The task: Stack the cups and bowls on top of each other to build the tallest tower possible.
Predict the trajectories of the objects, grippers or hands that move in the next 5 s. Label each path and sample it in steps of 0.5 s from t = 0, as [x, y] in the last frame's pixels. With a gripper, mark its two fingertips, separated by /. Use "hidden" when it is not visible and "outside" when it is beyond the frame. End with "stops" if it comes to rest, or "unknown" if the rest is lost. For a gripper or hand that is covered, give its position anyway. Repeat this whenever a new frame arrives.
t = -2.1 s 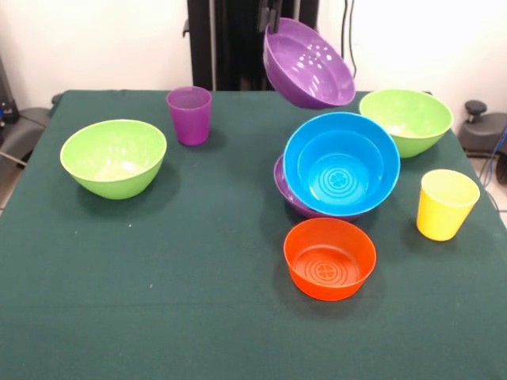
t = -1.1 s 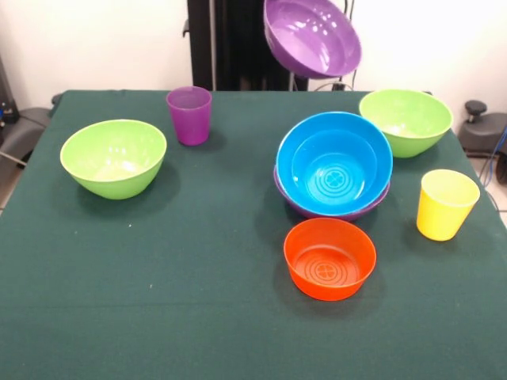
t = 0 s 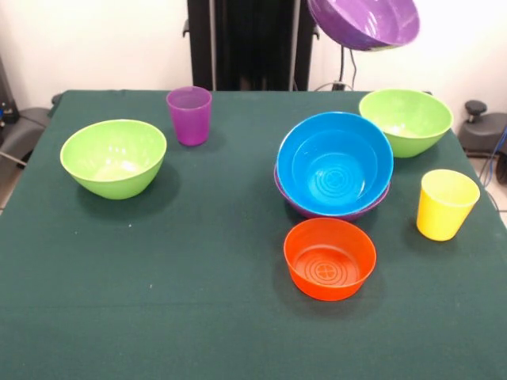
shallow purple bowl: [362, 8] [378, 20] [399, 42] [396, 62] [385, 80] [381, 101] [374, 113] [362, 116] [345, 118] [333, 121] [330, 122]
blue bowl: [335, 164] [334, 164] [338, 164] [337, 164] [336, 164] [337, 164] [336, 164] [342, 162] [358, 157] [333, 152] [332, 152]
small pink bowl: hidden hidden hidden hidden hidden hidden hidden hidden [338, 174] [324, 180] [323, 179]
gripper: outside outside outside [341, 25]/[341, 25] [334, 44]/[334, 44] [330, 67]/[330, 67] [320, 80]/[320, 80] [308, 82]/[308, 82] [295, 85]/[295, 85] [283, 90]/[283, 90] [283, 89]/[283, 89]

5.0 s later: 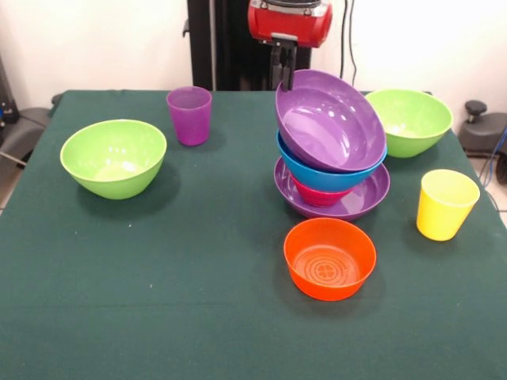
shallow purple bowl: [330, 122] [327, 114] [326, 100] [325, 95] [332, 94] [352, 89] [373, 86] stops
gripper: [283, 89]/[283, 89] [281, 79]/[281, 79] [278, 62]/[278, 62] [278, 58]/[278, 58] [286, 57]/[286, 57] [309, 50]/[309, 50] [326, 50]/[326, 50] stops

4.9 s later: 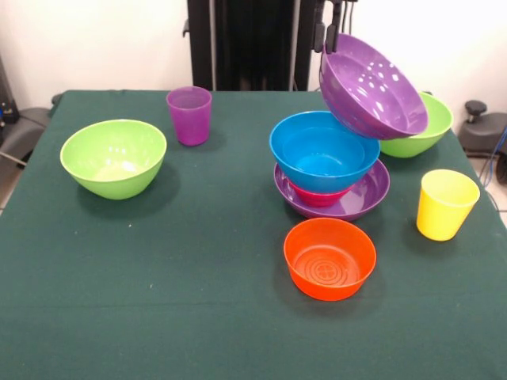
shallow purple bowl: [372, 89] [368, 90] [358, 100] [339, 122] [333, 127] stops
gripper: [325, 52]/[325, 52] [321, 53]/[321, 53] [313, 65]/[313, 65] [327, 67]/[300, 63] [328, 67]/[298, 63] [330, 65]/[300, 60] [278, 53]/[249, 48] [204, 56]/[178, 49] [177, 83]/[153, 76] [180, 105]/[156, 99] [202, 113]/[177, 109]

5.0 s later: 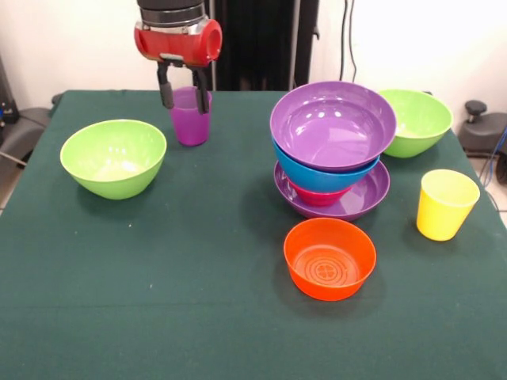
gripper: [203, 114]/[177, 110] [213, 122]/[184, 117] [235, 119]/[202, 114] [274, 158]/[237, 153] [294, 219]/[255, 214] [286, 268]/[249, 261] [292, 290]/[256, 283] [301, 289]/[264, 283] [307, 270]/[270, 265] [306, 262]/[270, 257] [304, 260]/[269, 257]

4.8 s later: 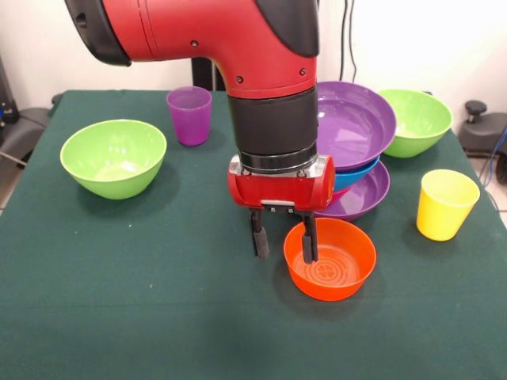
gripper: [305, 261]/[269, 257] [303, 257]/[269, 255] [293, 249]/[260, 247] [288, 247]/[257, 245] [301, 247]/[269, 245] [311, 252]/[279, 250] [310, 265]/[280, 263] [311, 268]/[281, 267] [296, 267]/[296, 267] stops

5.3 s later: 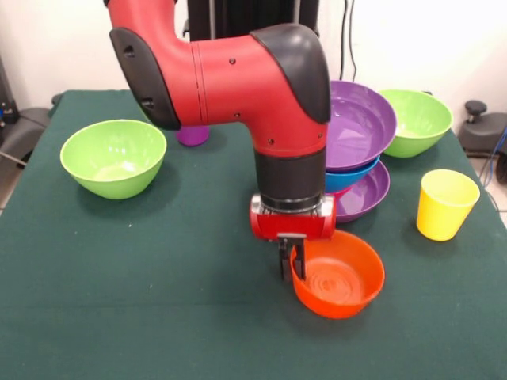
orange bowl: [337, 273] [344, 314] [349, 335] [347, 268] [339, 173] [309, 71] [292, 37] [313, 49] [331, 53] [341, 66] [348, 78]
gripper: [295, 275]/[295, 275] [300, 330]/[300, 330] [304, 348]/[304, 348] [296, 297]/[296, 297] [288, 198]/[288, 198] [258, 85]/[258, 85] [242, 40]/[242, 40] [267, 56]/[267, 56] [286, 57]/[286, 57] [298, 71]/[298, 71] [307, 85]/[307, 85]

